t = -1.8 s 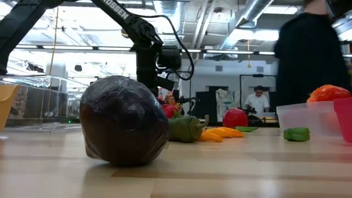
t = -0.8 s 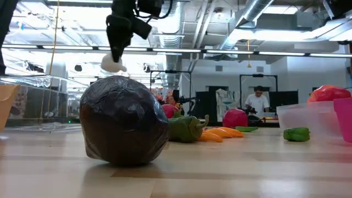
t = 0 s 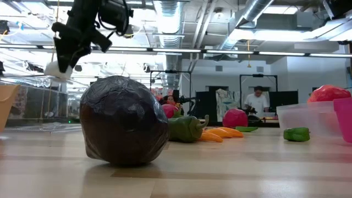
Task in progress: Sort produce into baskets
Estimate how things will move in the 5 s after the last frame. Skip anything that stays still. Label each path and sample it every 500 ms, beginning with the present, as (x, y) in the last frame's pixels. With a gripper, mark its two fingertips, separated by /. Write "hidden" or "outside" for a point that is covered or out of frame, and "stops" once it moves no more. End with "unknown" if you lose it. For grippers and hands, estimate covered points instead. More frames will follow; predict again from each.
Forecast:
white garlic bulb: (58, 71) (66, 115) hidden hidden hidden hidden hidden hidden hidden hidden hidden
beige garlic bulb: hidden hidden hidden hidden hidden hidden hidden hidden hidden (149, 70) (115, 53)
robot's left gripper: (68, 74)/(63, 73) (66, 76)/(60, 75) (76, 72)/(71, 69) (124, 67)/(124, 63) (158, 51)/(161, 46) (172, 78)/(178, 77) (174, 111)/(181, 112) (174, 122)/(181, 124) (177, 119)/(179, 120) (159, 78)/(160, 77) (113, 54)/(113, 52)
robot's right gripper: outside outside outside (350, 74)/(343, 69) (333, 75)/(331, 69) (318, 77)/(317, 72) (314, 77)/(313, 73) (311, 77)/(311, 73) (311, 77)/(311, 73) (310, 77)/(310, 73) (273, 73)/(275, 71)

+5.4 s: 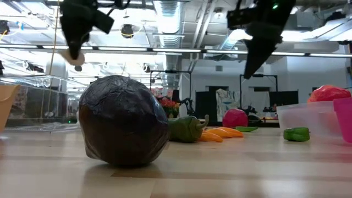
beige garlic bulb: (73, 56) (45, 76) (32, 99) (21, 118) stops
red pomegranate: (235, 119) (235, 119) (235, 119) (235, 119) (235, 119) (235, 119) (234, 116) (233, 107) (262, 76) (313, 67) (323, 78)
robot's left gripper: (75, 62)/(74, 60) (52, 81)/(47, 80) (55, 84)/(51, 84) (66, 82)/(62, 80) (69, 68)/(68, 66) (71, 67)/(71, 64) (71, 67)/(71, 64) (73, 67)/(73, 64) (79, 66)/(79, 62) stops
robot's right gripper: (244, 80)/(248, 75) (229, 85)/(237, 80) (226, 87)/(230, 80) (223, 86)/(228, 80) (224, 94)/(230, 91) (231, 104)/(237, 105) (236, 127)/(240, 125) (234, 111)/(238, 111) (264, 82)/(270, 84) (317, 76)/(325, 70) (333, 87)/(341, 77)

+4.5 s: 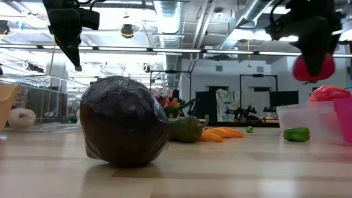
red pomegranate: (313, 67) (323, 78) (328, 86) (324, 95) (322, 97) stops
large dark green pepper: (180, 129) (180, 129) (180, 129) (180, 129) (180, 129) (180, 129) (180, 129) (181, 127) (182, 123) (183, 119) (141, 91)
robot's left gripper: (79, 66)/(79, 62) (79, 66)/(79, 62) (79, 66)/(79, 62) (83, 65)/(82, 61) (105, 48)/(105, 39) (131, 27)/(128, 13) (146, 63)/(136, 53) (153, 108)/(140, 105) (155, 127)/(142, 128) (150, 129)/(146, 129) (128, 91)/(122, 89)
robot's right gripper: (317, 76)/(325, 70) (333, 87)/(341, 77) (331, 97)/(338, 85) (328, 98)/(334, 85) (323, 81)/(330, 73) (300, 70)/(310, 67) (270, 61)/(274, 67) (241, 41)/(243, 55) (238, 39)/(241, 54) stops

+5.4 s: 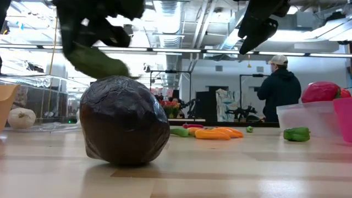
large dark green pepper: (98, 64) (51, 45) (14, 44) (0, 62) hidden hidden hidden hidden hidden hidden hidden
small stubby green pepper: (296, 134) (296, 134) (296, 134) (296, 134) (296, 134) (296, 134) (296, 134) (296, 134) (290, 131) (255, 108) (181, 61)
robot's left gripper: (71, 59)/(63, 54) (14, 30)/outside outside outside outside outside outside outside (5, 52)/outside (81, 43)/(71, 35) (135, 11)/(132, 2)
robot's right gripper: (238, 38)/(240, 54) (238, 39)/(241, 54) (239, 39)/(241, 55) (235, 42)/(239, 56) (250, 59)/(251, 68) (273, 92)/(267, 95) (299, 139)/(285, 131) (303, 145)/(290, 137) (298, 139)/(292, 136) (256, 112)/(253, 112) (165, 57)/(166, 59)

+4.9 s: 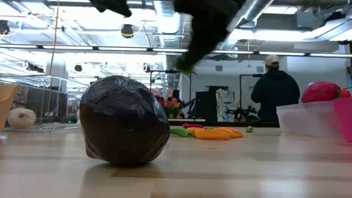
small stubby green pepper: (185, 65) (163, 45) (140, 24) (139, 21) (139, 21) (133, 14) hidden hidden hidden hidden hidden
robot's left gripper: (131, 13)/(126, 4) (139, 16)/(137, 8) (139, 18)/(138, 10) (138, 16)/(138, 13) (138, 16)/(138, 14) (132, 8)/(131, 5) outside outside (3, 31)/outside (10, 33)/outside (21, 36)/(11, 25)
robot's right gripper: (181, 69)/(181, 70) (142, 32)/(144, 35) (137, 24)/(140, 28) (135, 21)/(138, 25) (135, 20)/(138, 25) (142, 33)/(148, 41) (183, 76)/(186, 78) (209, 98)/(209, 97) (218, 110)/(215, 107) (218, 121)/(214, 118) (222, 139)/(218, 135)

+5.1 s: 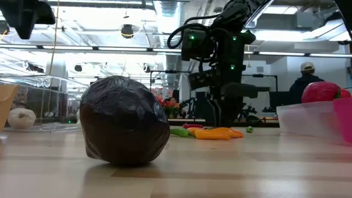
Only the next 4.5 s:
slender green chili pepper: (211, 130) (208, 129) (190, 112) (170, 92) (152, 76) (134, 59) (120, 46) (119, 46) (100, 46) (69, 46)
robot's left gripper: (26, 37)/(16, 27) (56, 35)/(48, 27) (64, 33)/(56, 25) (87, 24)/(83, 16) (98, 34)/(96, 23) (107, 49)/(107, 41) (116, 51)/(117, 45) (117, 49)/(117, 47) (117, 49)/(117, 47) (82, 50)/(81, 47)
robot's right gripper: (221, 138)/(218, 136) (220, 134)/(220, 134) (205, 117)/(205, 117) (180, 91)/(180, 91) (152, 70)/(152, 70) (138, 57)/(138, 57) (135, 54)/(135, 54) (135, 54)/(135, 54) (134, 53)/(135, 54) (140, 59)/(143, 62)

